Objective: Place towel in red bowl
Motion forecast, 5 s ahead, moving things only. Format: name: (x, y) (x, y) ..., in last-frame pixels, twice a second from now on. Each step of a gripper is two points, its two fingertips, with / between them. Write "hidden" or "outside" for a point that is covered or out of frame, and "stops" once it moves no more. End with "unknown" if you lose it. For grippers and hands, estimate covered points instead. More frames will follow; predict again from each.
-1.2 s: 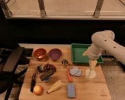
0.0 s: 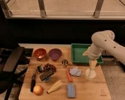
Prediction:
crumpled light blue towel: (75, 72) (75, 72) (75, 72) (75, 72) (75, 72) (75, 72) (75, 72) (75, 72) (76, 72) (76, 72) (76, 68)
robot's right gripper: (90, 69)/(83, 56) (90, 69)/(83, 56) (90, 71)/(82, 58) (86, 75)/(78, 62) (81, 76)/(74, 64) (79, 78)/(73, 66) (77, 78)/(72, 67) (74, 78)/(69, 67) (75, 77)/(71, 68) (74, 73)/(73, 71) (74, 69)/(74, 69)

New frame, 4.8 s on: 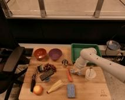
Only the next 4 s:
crumpled light blue towel: (76, 72) (75, 63) (63, 56) (61, 55) (58, 54) (51, 52) (44, 50) (41, 51) (41, 53)
robot's right gripper: (74, 71)/(74, 71) (73, 64)/(73, 63) (62, 58)/(62, 57) (60, 57)/(59, 57) (58, 56)/(58, 55) (49, 52)/(48, 52) (42, 51)/(41, 50) (42, 54)/(38, 49) (43, 57)/(37, 50)

